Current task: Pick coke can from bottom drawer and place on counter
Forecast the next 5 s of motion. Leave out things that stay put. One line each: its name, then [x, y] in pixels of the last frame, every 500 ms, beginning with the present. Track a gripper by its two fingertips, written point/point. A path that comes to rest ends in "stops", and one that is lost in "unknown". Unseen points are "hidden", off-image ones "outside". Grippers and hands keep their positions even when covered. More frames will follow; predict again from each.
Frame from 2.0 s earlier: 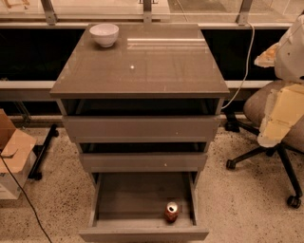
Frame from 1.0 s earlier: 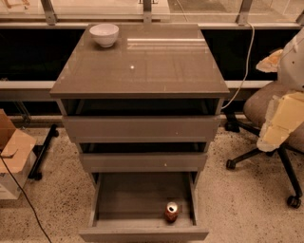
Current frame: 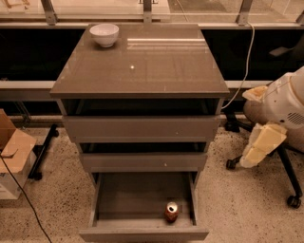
robot gripper: [243, 95]/[243, 165] [231, 109]/[229, 173] [221, 121]/[218, 177] [221, 131]/[215, 183] [220, 140]/[212, 190] [216, 148]/[205, 194] [213, 159]/[198, 200] [209, 169]/[192, 206] [206, 179]/[187, 214] [203, 180]/[184, 214] [196, 180]/[178, 214]

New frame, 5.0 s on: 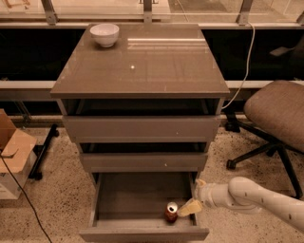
red coke can: [171, 212] [171, 212] [171, 212] [171, 212] [171, 212] [171, 212] [171, 212] [173, 213] [175, 210] [181, 205] [188, 197]
robot gripper: [196, 180]/[178, 214] [190, 182]/[173, 215] [185, 186]/[169, 217] [181, 189]/[166, 219] [179, 192]/[163, 220] [174, 196]/[162, 217] [169, 200]/[161, 213] [171, 200]/[164, 211] [173, 197]/[167, 207] [179, 191]/[174, 203] [185, 183]/[183, 199]

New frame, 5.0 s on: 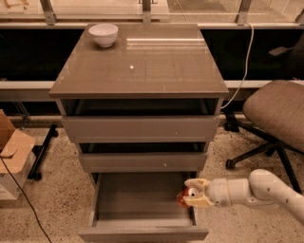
red coke can: [188, 197] [194, 181] [198, 159] [207, 131] [206, 120] [198, 119] [189, 115] [186, 108] [184, 94] [181, 81] [173, 71]
robot gripper: [185, 183]/[183, 199] [189, 166]/[189, 185] [190, 144]/[190, 165] [196, 115]/[197, 140] [194, 102]/[194, 128] [187, 101]/[186, 126] [179, 97]/[176, 121] [177, 90]/[173, 113] [176, 75]/[171, 98] [174, 61]/[168, 84] [166, 53]/[160, 74]

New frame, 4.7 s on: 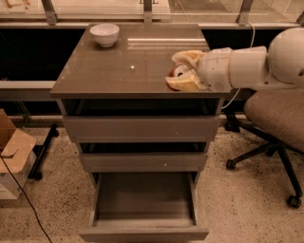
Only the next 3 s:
red coke can: [180, 77] [170, 69] [164, 64] [159, 62] [158, 62] [158, 63] [158, 64]
robot gripper: [172, 57]/[166, 79] [163, 50]/[157, 71] [158, 46]/[152, 66] [153, 44]/[147, 64] [151, 42]/[146, 68] [151, 40]/[146, 76] [151, 39]/[145, 84]

